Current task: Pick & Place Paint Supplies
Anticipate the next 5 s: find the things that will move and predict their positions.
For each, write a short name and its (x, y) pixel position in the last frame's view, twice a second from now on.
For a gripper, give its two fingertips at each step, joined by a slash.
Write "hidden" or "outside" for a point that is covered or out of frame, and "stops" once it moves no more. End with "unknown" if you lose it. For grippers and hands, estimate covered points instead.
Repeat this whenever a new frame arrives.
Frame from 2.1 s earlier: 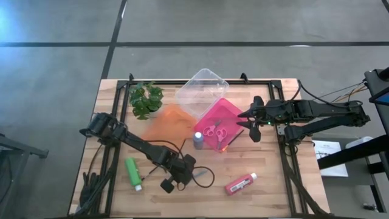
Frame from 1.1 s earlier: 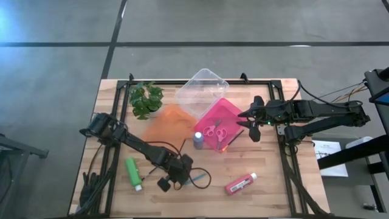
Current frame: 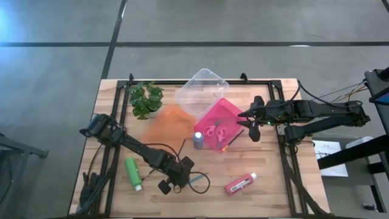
robot's left gripper: (185, 181)/(183, 182) (188, 177)/(187, 179) (189, 175)/(187, 177) (189, 176)/(188, 178) (188, 176)/(188, 176) (190, 173)/(190, 173) (194, 170)/(194, 170) (195, 171)/(195, 172) (196, 176)/(194, 181) stops
robot's right gripper: (236, 122)/(238, 116) (236, 123)/(238, 117) (236, 124)/(237, 118) (236, 124)/(237, 118) (236, 124)/(237, 118) (236, 124)/(237, 118) (235, 124)/(237, 118) (235, 125)/(237, 119) (236, 130)/(236, 124) (234, 135)/(234, 129) (231, 136)/(232, 130)

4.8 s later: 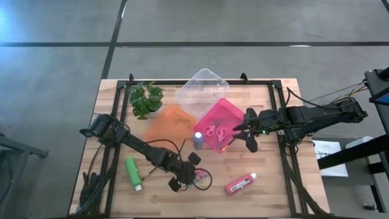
pink-handled scissors: (196, 174) (196, 174) (196, 174) (196, 174) hidden hidden (203, 148) (224, 129) (226, 128) (226, 126) (226, 124)
robot's left gripper: (196, 175)/(194, 179) (198, 177)/(195, 180) (198, 178)/(196, 180) (198, 176)/(198, 177) (200, 170)/(200, 170) (201, 168)/(201, 168) (210, 149)/(210, 149) (229, 134)/(229, 134) (233, 135)/(233, 135) (231, 130)/(231, 132) (231, 121)/(232, 126)
robot's right gripper: (232, 136)/(233, 130) (231, 136)/(232, 130) (231, 136)/(232, 130) (231, 136)/(232, 130) (231, 136)/(232, 130) (231, 136)/(232, 130) (231, 134)/(232, 128) (237, 134)/(239, 128) stops

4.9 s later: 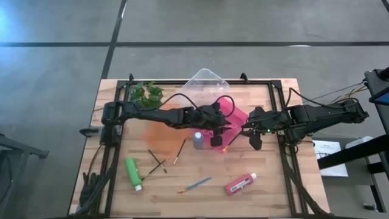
robot's left gripper: (231, 124)/(232, 128) (219, 116)/(219, 121) (181, 140)/(181, 145) (168, 162)/(167, 166) (157, 179)/(155, 184) (178, 146)/(177, 153) (187, 114)/(185, 129) (190, 121)/(186, 135) (190, 122)/(187, 136) (201, 127)/(195, 139) (198, 131)/(194, 139)

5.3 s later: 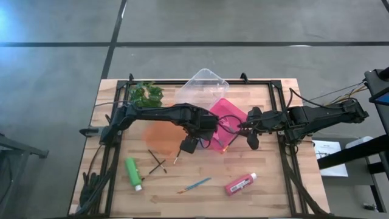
purple paint bottle: (198, 141) (198, 140) (199, 138) (192, 126) (194, 110) (200, 91) (200, 86) (197, 90) (195, 95) stops
robot's left gripper: (199, 131)/(196, 139) (199, 132)/(196, 140) (198, 131)/(197, 136) (188, 118)/(187, 124) (187, 101)/(188, 106) (191, 78)/(193, 83) (193, 75)/(196, 78) (192, 83)/(194, 87) (191, 87)/(193, 91) (191, 86)/(193, 91) (192, 83)/(194, 89)

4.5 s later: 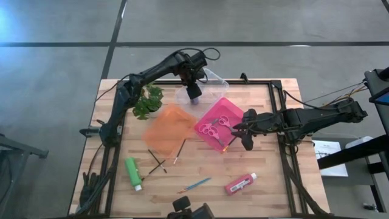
robot's left gripper: (191, 86)/(193, 91) (192, 83)/(194, 89) (186, 76)/(189, 83) (191, 85)/(192, 92) (195, 100)/(195, 109) (195, 107)/(195, 116) (195, 110)/(195, 119) (195, 111)/(195, 120) (195, 115)/(195, 124) (202, 121)/(201, 130) (202, 121)/(201, 131)
robot's right gripper: (231, 134)/(233, 128) (231, 134)/(232, 128) (230, 134)/(232, 128) (240, 153)/(240, 147) (261, 171)/(259, 165) (256, 178)/(253, 172) (254, 181)/(252, 175) (254, 182)/(252, 177) (254, 183)/(252, 178) (257, 184)/(256, 180) (263, 188)/(264, 185)

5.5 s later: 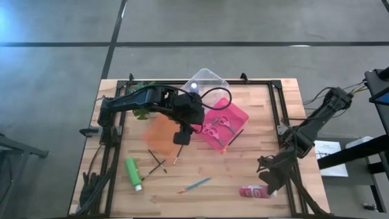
pink paint bottle: (257, 192) (272, 197) (255, 190) (235, 184) (233, 174) (234, 177) (232, 178) stops
robot's left gripper: (198, 122)/(197, 131) (192, 121)/(190, 130) (182, 124)/(180, 132) (170, 116)/(168, 125) stops
robot's right gripper: (270, 195)/(273, 194) (281, 200)/(286, 199) (259, 193)/(264, 192) (240, 183)/(245, 181) (237, 175)/(241, 172) (238, 178)/(242, 175) (233, 180)/(240, 176) (231, 179)/(238, 175) (231, 178)/(237, 174) (231, 181)/(239, 176) (228, 185)/(239, 178)

